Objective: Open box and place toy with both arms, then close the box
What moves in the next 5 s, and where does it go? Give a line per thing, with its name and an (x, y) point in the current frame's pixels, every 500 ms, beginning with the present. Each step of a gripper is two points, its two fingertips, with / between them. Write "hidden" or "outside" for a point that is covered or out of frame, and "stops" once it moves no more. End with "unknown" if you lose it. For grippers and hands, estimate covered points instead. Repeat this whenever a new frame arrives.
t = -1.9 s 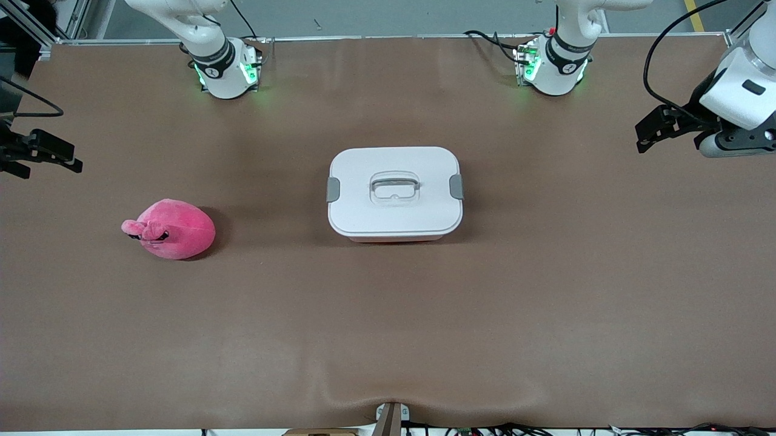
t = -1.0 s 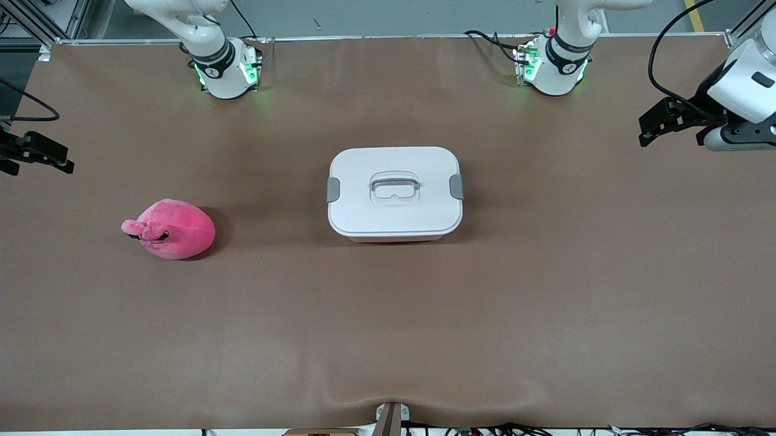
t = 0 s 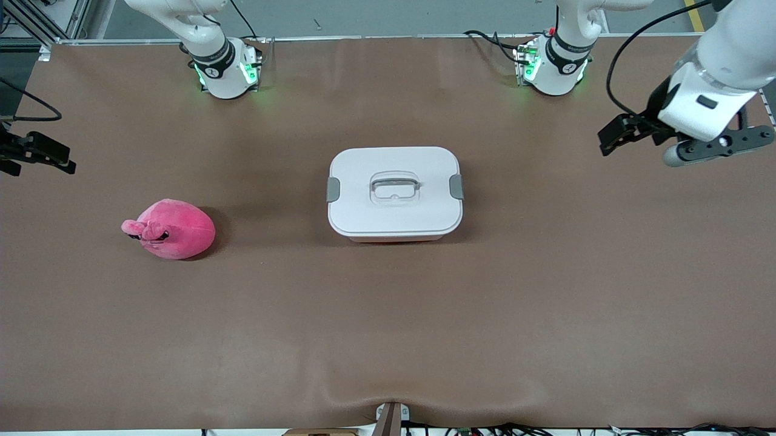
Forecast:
robot's left gripper: (603, 152)/(650, 142) (536, 164)/(577, 144) (479, 166)/(514, 141) (442, 168)/(468, 138) (425, 171)/(443, 137) (404, 174)/(416, 140) (397, 186)/(404, 152) (397, 194)/(398, 166) (395, 196)/(395, 172) (394, 192)/(395, 177) (393, 188)/(393, 178)
robot's right gripper: (21, 171)/(72, 169) (22, 171)/(73, 169) (22, 171)/(73, 169) (22, 171)/(73, 169) (30, 173)/(79, 170) (32, 172)/(81, 169) (53, 177)/(100, 173) (97, 205)/(139, 198) (115, 222)/(154, 213) (127, 238)/(163, 230) (136, 237)/(166, 231)

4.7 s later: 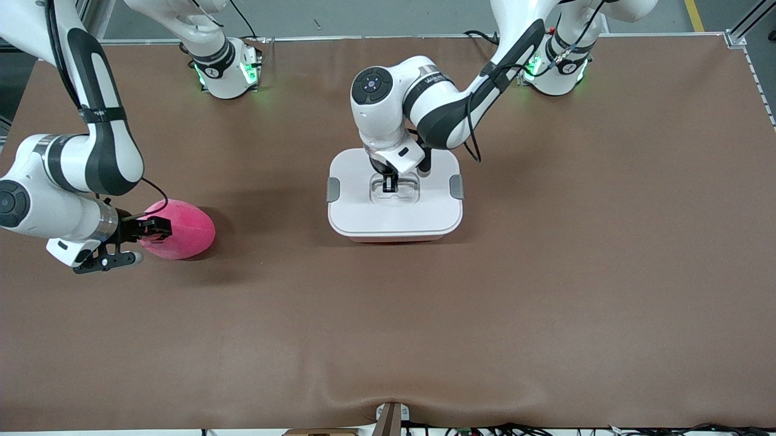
white box lid with handle: (395, 191) (395, 191) (395, 190) (395, 189) (395, 188) (399, 183) (419, 184) (459, 192) (508, 200) (553, 206) (574, 202)
pink plush toy: (175, 229) (175, 229) (176, 229) (170, 223) (164, 218) (164, 215) (189, 210) (229, 205) (271, 201) (311, 201) (331, 199)
robot's left gripper: (393, 190)/(393, 177) (393, 186)/(393, 181) (393, 185)/(393, 183) (393, 185)/(393, 183) (393, 185)/(393, 182) (395, 180)/(396, 178) (411, 179)/(411, 176) (459, 188)/(460, 185) (511, 196)/(513, 193) (557, 204)/(558, 202) (580, 202)/(582, 200)
robot's right gripper: (134, 238)/(167, 231) (143, 236)/(162, 232) (147, 229)/(151, 228) (121, 216)/(125, 215) (112, 203)/(116, 201) (131, 202)/(135, 199) (163, 197)/(166, 192) (213, 182)/(215, 178) (260, 175)/(261, 170) (304, 175)/(304, 171) (336, 170)/(334, 166)

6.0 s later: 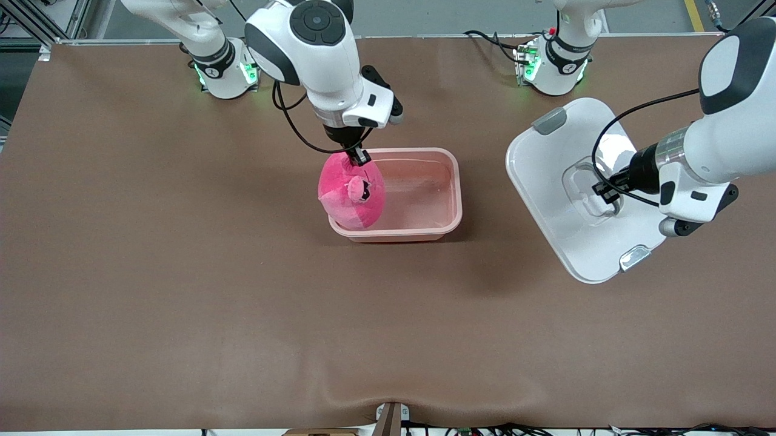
white box lid with handle: (592, 189) (591, 189) (590, 189) (570, 189) (529, 189) (479, 191) (433, 195) (411, 196) (403, 197) (399, 198) (394, 195)
pink plush toy: (352, 190) (380, 193) (408, 196) (409, 196) (409, 196) (409, 196) hidden hidden hidden hidden hidden
robot's left gripper: (596, 191)/(599, 189) (594, 190)/(597, 188) (595, 190)/(597, 189) (593, 190)/(595, 188) (562, 188)/(565, 186) (481, 192)/(483, 190) (433, 193)/(434, 190) (413, 195)/(413, 192) (399, 190)/(399, 188) (398, 194)/(397, 191) (392, 190)/(391, 188)
robot's right gripper: (355, 162)/(353, 159) (355, 172)/(345, 156) (323, 198)/(311, 162) (245, 228)/(253, 187) (169, 235)/(197, 197) (91, 240)/(129, 209) (30, 221)/(76, 208) (52, 189)/(97, 186) (48, 177)/(96, 176) stops

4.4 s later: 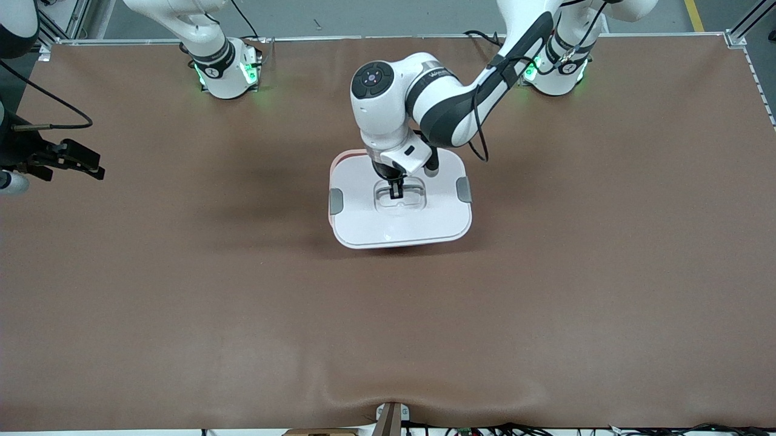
robot's left gripper: (398, 194)/(398, 191) (392, 190)/(392, 188) (390, 189)/(390, 187) (389, 189)/(389, 186) (390, 187)/(390, 184) (391, 186)/(391, 183) (392, 186)/(392, 184) (393, 188)/(393, 185) (398, 194)/(400, 169) (476, 195)/(486, 156) (558, 212)/(585, 177)
robot's right gripper: (52, 176)/(100, 175) (51, 175)/(98, 174) (50, 176)/(98, 175) (52, 181)/(100, 179) (61, 182)/(108, 179) (65, 184)/(113, 180) (65, 184)/(113, 180) (67, 182)/(115, 179) (69, 181)/(116, 178) (75, 186)/(123, 182) (77, 186)/(124, 182)

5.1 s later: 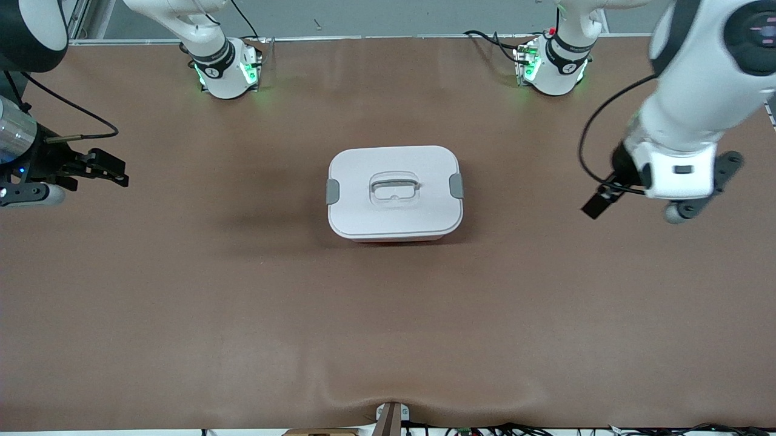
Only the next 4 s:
robot's left gripper: (586, 213)/(616, 181) (654, 214)/(696, 191) (672, 205)/(721, 189) (682, 189)/(735, 177) (679, 166)/(736, 158) (671, 137)/(729, 132) (668, 137)/(725, 134) (664, 137)/(720, 135) (658, 138)/(713, 137)
robot's right gripper: (77, 186)/(124, 182) (81, 184)/(127, 181) (81, 184)/(128, 180) (75, 178)/(122, 175) (69, 173)/(116, 170) (70, 183)/(117, 180) stops

